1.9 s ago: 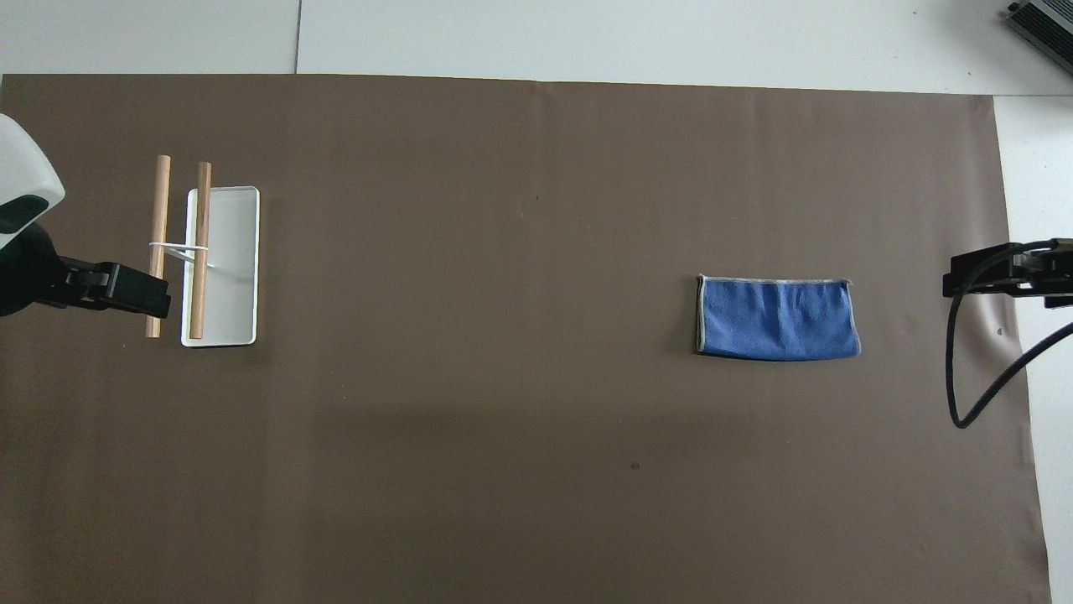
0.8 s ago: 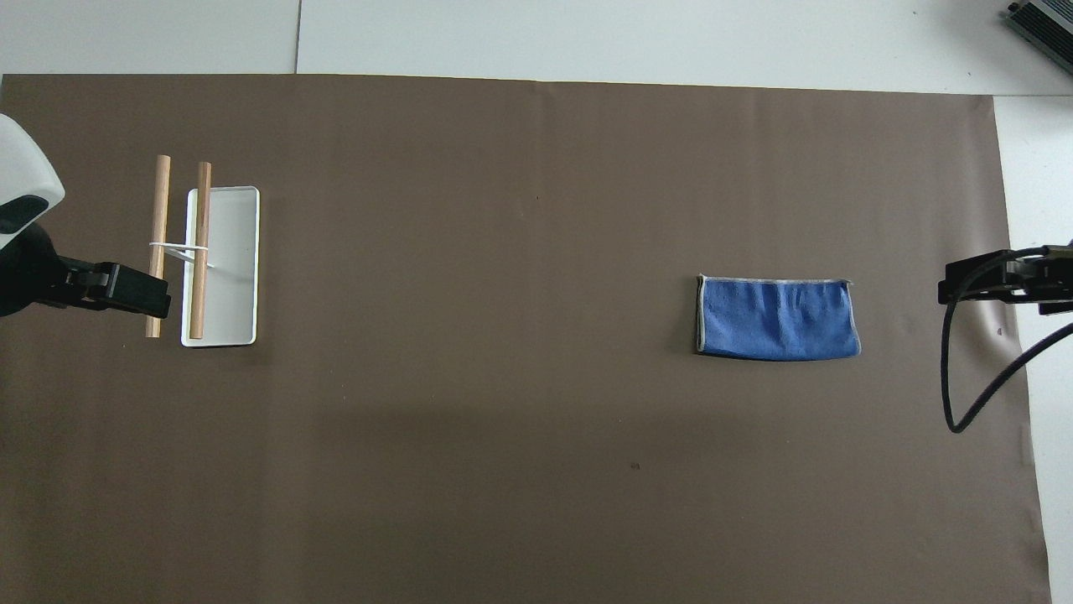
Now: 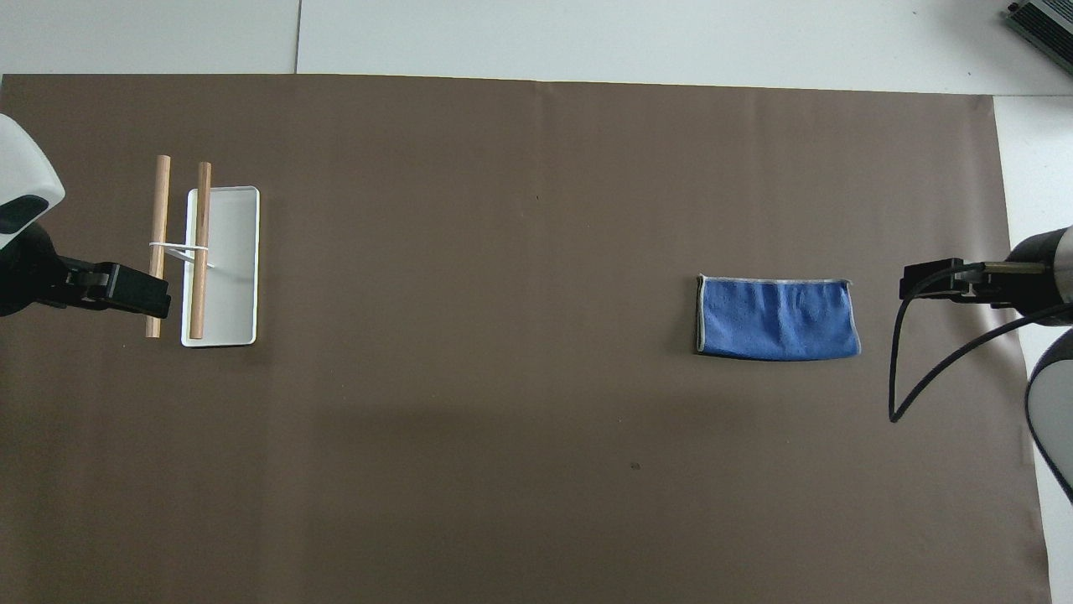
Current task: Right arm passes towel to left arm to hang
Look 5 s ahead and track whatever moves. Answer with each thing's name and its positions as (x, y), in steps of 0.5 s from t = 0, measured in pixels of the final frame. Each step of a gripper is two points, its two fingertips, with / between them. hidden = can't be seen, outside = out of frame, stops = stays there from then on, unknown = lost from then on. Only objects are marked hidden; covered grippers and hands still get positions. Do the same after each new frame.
blue towel: (778, 317) (778, 317) (778, 317) (778, 317) (777, 317) (768, 313) (744, 298) (697, 276) (623, 266) (549, 261) (500, 276)
robot's left gripper: (160, 305)/(65, 297) (160, 305)/(65, 297) (160, 305)/(65, 297) (160, 305)/(65, 297) (160, 305)/(65, 297) (160, 305)/(65, 297) (160, 305)/(65, 297) (160, 305)/(65, 297) (168, 297)/(74, 290) (292, 258)/(220, 288) (398, 229)/(356, 293)
robot's right gripper: (990, 295)/(904, 287) (901, 298)/(828, 294) (840, 295)/(779, 293) (814, 300)/(758, 302) (807, 305)/(754, 309) (781, 304)/(767, 305) (757, 287)/(754, 287) (711, 267)/(708, 267) (633, 259)/(631, 258) (571, 239)/(570, 237) (512, 263)/(511, 261)

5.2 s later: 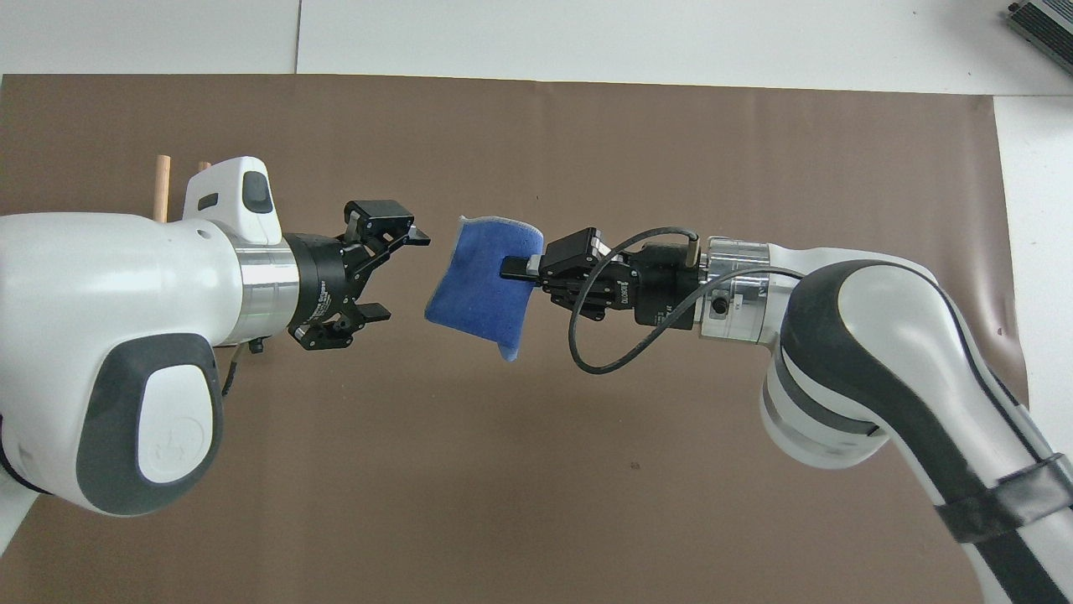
blue towel: (488, 284) (486, 287) (486, 287) (489, 282) (491, 280) (482, 280) (409, 246) (321, 234) (226, 225) (179, 233) (171, 232)
robot's left gripper: (421, 238)/(387, 307) (447, 255)/(440, 333) (445, 235)/(459, 314) (450, 249)/(459, 291) (450, 265)/(451, 267) (440, 259)/(440, 261) (387, 223)/(388, 225) (271, 190)/(272, 192) (166, 185)/(167, 186) (97, 202)/(98, 204) (43, 206)/(64, 229)
robot's right gripper: (502, 271)/(501, 269) (499, 273)/(498, 271) (500, 274)/(499, 272) (501, 274)/(500, 272) (502, 273)/(501, 271) (511, 269)/(507, 260) (591, 272)/(556, 242) (714, 253)/(652, 240) (811, 243)/(738, 235) (979, 250)/(889, 233) (1050, 291)/(956, 269)

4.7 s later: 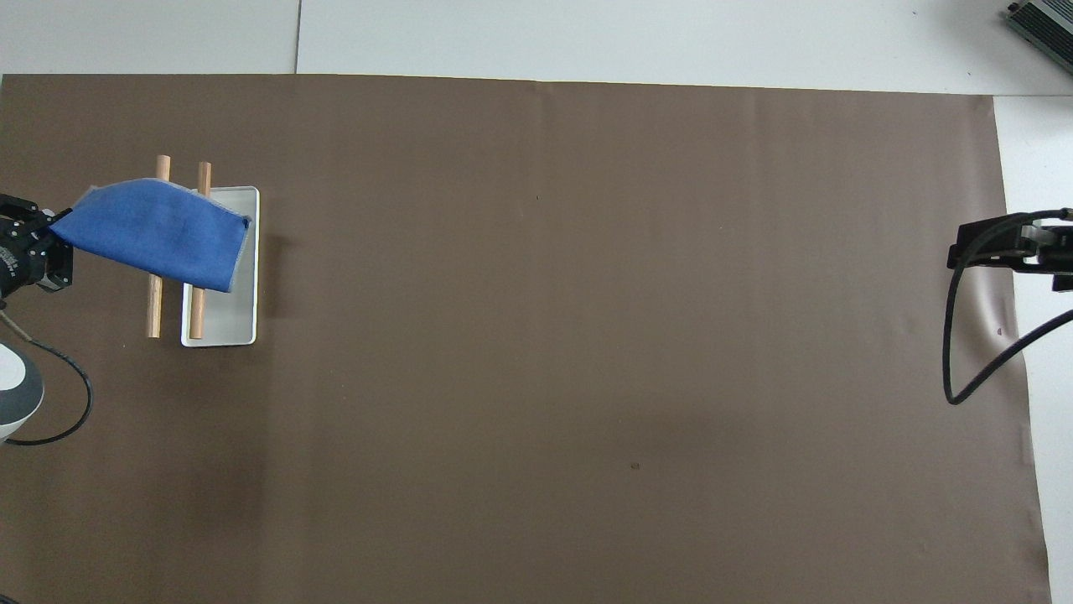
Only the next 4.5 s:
blue towel: (158, 232) (184, 232) (194, 232) stops
robot's left gripper: (63, 212)/(65, 214) (27, 196)/(67, 244) (11, 194)/(35, 259) (85, 156)/(66, 211) (154, 100)/(113, 143) (173, 102)/(102, 126) (176, 179)/(85, 175) (159, 264)/(61, 251) (149, 268)/(48, 255) (140, 278)/(39, 266)
robot's right gripper: (1050, 276)/(952, 255) (1047, 298)/(952, 277) (1039, 299)/(945, 280) (1033, 295)/(940, 286) (1031, 297)/(938, 285) (1031, 298)/(937, 288) (1024, 302)/(932, 292) (1027, 301)/(938, 287) stops

